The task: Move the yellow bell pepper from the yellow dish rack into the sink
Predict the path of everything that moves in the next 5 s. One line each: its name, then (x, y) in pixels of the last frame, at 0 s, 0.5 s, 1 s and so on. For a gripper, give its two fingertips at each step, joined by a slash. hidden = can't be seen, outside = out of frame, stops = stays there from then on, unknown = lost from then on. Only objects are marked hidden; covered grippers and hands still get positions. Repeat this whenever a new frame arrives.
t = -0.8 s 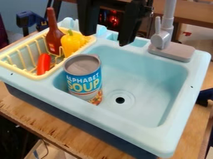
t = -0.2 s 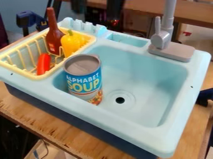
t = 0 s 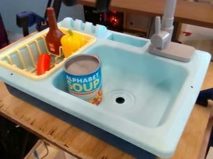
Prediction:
yellow bell pepper: (73, 45) (73, 45) (73, 45) (73, 45) (73, 45) (73, 45) (73, 45) (76, 36) (78, 27) (93, 23) (132, 51)
black robot gripper: (69, 5)/(102, 12) (58, 2)/(85, 10) (57, 10)/(80, 18) (55, 20)/(77, 28) (54, 28)/(75, 36) (63, 33)/(83, 39) (68, 35)/(84, 39) (72, 22)/(83, 26) (75, 10)/(83, 13) outside (146, 40)/(149, 43)

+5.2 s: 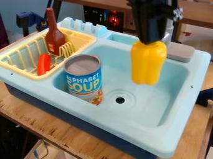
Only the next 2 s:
yellow bell pepper: (148, 62) (137, 78) (132, 101) (138, 109) (131, 112)
black robot gripper: (146, 40)/(149, 43) (137, 60)/(141, 63) (134, 86)/(137, 89) (137, 91)/(141, 95) (122, 91)/(133, 103)

